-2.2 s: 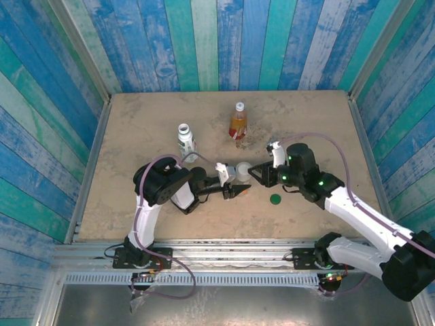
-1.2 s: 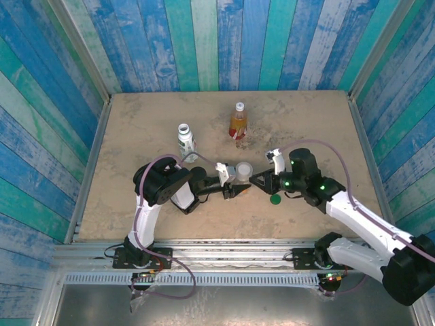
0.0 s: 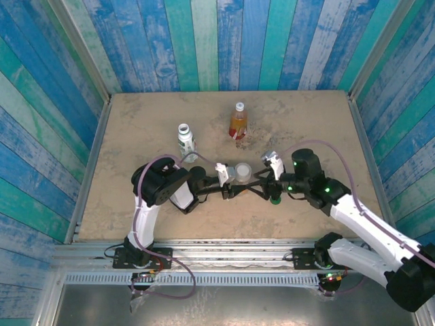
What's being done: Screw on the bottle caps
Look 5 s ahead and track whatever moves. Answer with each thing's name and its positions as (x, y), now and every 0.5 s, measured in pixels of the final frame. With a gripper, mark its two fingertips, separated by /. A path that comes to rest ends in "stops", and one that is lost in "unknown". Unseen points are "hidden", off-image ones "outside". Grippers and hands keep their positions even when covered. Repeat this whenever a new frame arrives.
clear bottle with orange label: (242, 183) (245, 188) (246, 191) (246, 191) (247, 192) (248, 182) (252, 178) (255, 178) (253, 182) stops
translucent bottle cap: (243, 171) (246, 176) (248, 179) (248, 180) (249, 181) (251, 170) (255, 167) (258, 167) (257, 174) stops
left gripper: (251, 186)/(247, 173) (252, 194)/(251, 180) (253, 198)/(252, 183) (253, 199)/(253, 184) (253, 200)/(254, 185) (257, 188)/(254, 173) (259, 185)/(253, 166) (259, 185)/(253, 162) (257, 192)/(254, 172) stops
right gripper: (247, 187)/(254, 175) (244, 187)/(252, 164) (241, 188)/(247, 166) (241, 189)/(246, 169) (241, 188)/(245, 170) (243, 175)/(252, 162) (246, 170)/(257, 159) (248, 171)/(259, 159) (247, 181)/(256, 164) stops

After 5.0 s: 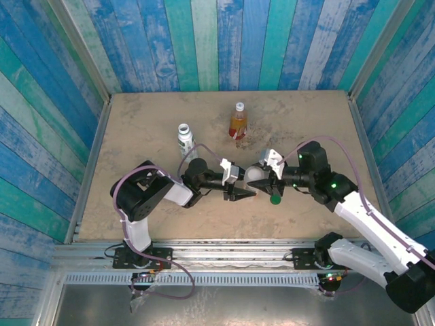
clear bottle with orange label: (252, 183) (250, 173) (248, 175) (245, 179) (243, 181) (243, 181) (242, 181) (240, 173) (241, 172) stops
translucent bottle cap: (254, 175) (257, 164) hidden hidden hidden (249, 179) (248, 177) (244, 166) stops
left gripper: (257, 194)/(254, 175) (257, 180)/(250, 164) (254, 182)/(249, 166) (252, 187)/(247, 170) (249, 190)/(245, 173) (249, 191)/(245, 174) (249, 191)/(245, 174) (248, 181)/(241, 164) (247, 181)/(241, 163) (247, 183)/(241, 164) (248, 184)/(241, 160)
right gripper: (246, 183)/(253, 165) (248, 166)/(261, 157) (248, 172)/(257, 161) (249, 181)/(252, 166) (249, 188)/(248, 170) (249, 188)/(249, 170) (242, 183)/(250, 169) (243, 182)/(257, 161) (238, 179)/(253, 158) (236, 177)/(249, 159) (237, 175)/(252, 157)

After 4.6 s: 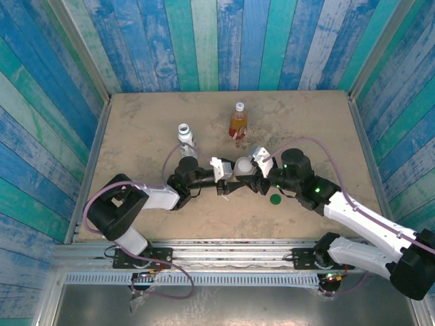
clear bottle with orange label: (241, 173) (245, 171) (237, 162) (217, 143) (213, 142) stops
translucent bottle cap: (244, 166) (247, 164) (237, 154) (216, 134) (213, 132) stops
white bottle with green label: (187, 143) (187, 143) (187, 143) (187, 143) (187, 143) (187, 143) (187, 143) (187, 143) (187, 143) (189, 143) (195, 155)
left gripper: (247, 183)/(241, 164) (249, 184)/(241, 159) (227, 190)/(214, 168) (218, 187)/(201, 168) (218, 189)/(202, 169) (216, 186)/(198, 167) (209, 166)/(189, 153) (198, 137)/(178, 132) (199, 135)/(180, 129) (199, 137)/(183, 131) (203, 151)/(189, 144)
right gripper: (235, 177)/(249, 159) (238, 174)/(253, 157) (229, 162)/(243, 147) (208, 142)/(222, 128) (205, 140)/(219, 126) (204, 140)/(218, 126) (208, 140)/(222, 126) (214, 142)/(229, 126) (215, 142)/(231, 127) (217, 142)/(233, 126) (224, 138)/(241, 124)

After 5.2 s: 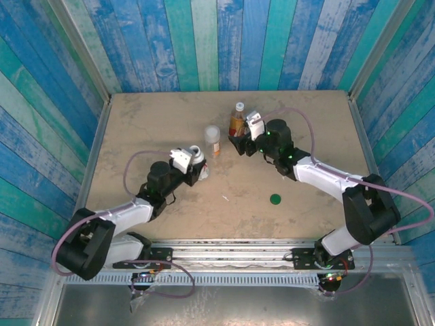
white bottle with green label: (198, 163) (220, 178) (229, 179) (233, 179) stops
left gripper: (206, 160)/(192, 151) (227, 179)/(215, 166) (237, 184)/(227, 166) (240, 189)/(231, 167) (240, 188)/(230, 168) (241, 182)/(232, 168) stops
right gripper: (228, 137)/(245, 122) (242, 145)/(260, 131) (256, 147)/(275, 136) (260, 149)/(279, 139) (259, 150)/(278, 140) (259, 151)/(277, 141) (267, 145)/(292, 138) (259, 177)/(277, 162) (265, 198)/(280, 187) (268, 204)/(281, 197) (269, 202)/(281, 197)

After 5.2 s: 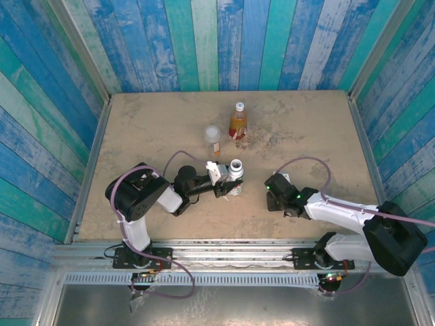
green bottle cap: hidden hidden hidden (255, 161) (245, 162) (238, 163) stops
right gripper: (270, 202)/(281, 197) (263, 188)/(274, 182) (257, 174)/(267, 168) (250, 163)/(259, 157) (240, 164)/(249, 158) (233, 165)/(242, 159) (231, 166)/(240, 160) stops

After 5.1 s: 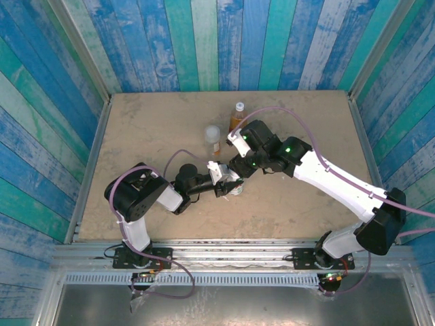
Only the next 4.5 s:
white bottle with green label: (235, 179) (235, 179) (235, 179) (235, 179) (236, 179) (236, 179) (236, 179) (236, 181) (237, 185) (237, 189)
green bottle cap: (235, 165) (235, 166) (236, 166) (236, 166) (236, 165) (237, 166) (237, 167) (238, 168) (239, 172) (240, 175)
left gripper: (244, 181)/(235, 168) (244, 181)/(235, 168) (244, 181)/(235, 168) (244, 181)/(235, 168) (244, 181)/(235, 168) (244, 182)/(235, 168) (245, 183)/(236, 169) (245, 185)/(237, 171) (245, 189)/(238, 175) (245, 194)/(240, 179)
right gripper: (228, 166)/(236, 159) (229, 162)/(235, 158) (232, 162)/(237, 158) (235, 163)/(239, 159) (237, 162)/(241, 158) (238, 166)/(241, 163) (238, 171)/(241, 168) (238, 176)/(241, 171) (238, 179)/(240, 169) (238, 182)/(240, 168)

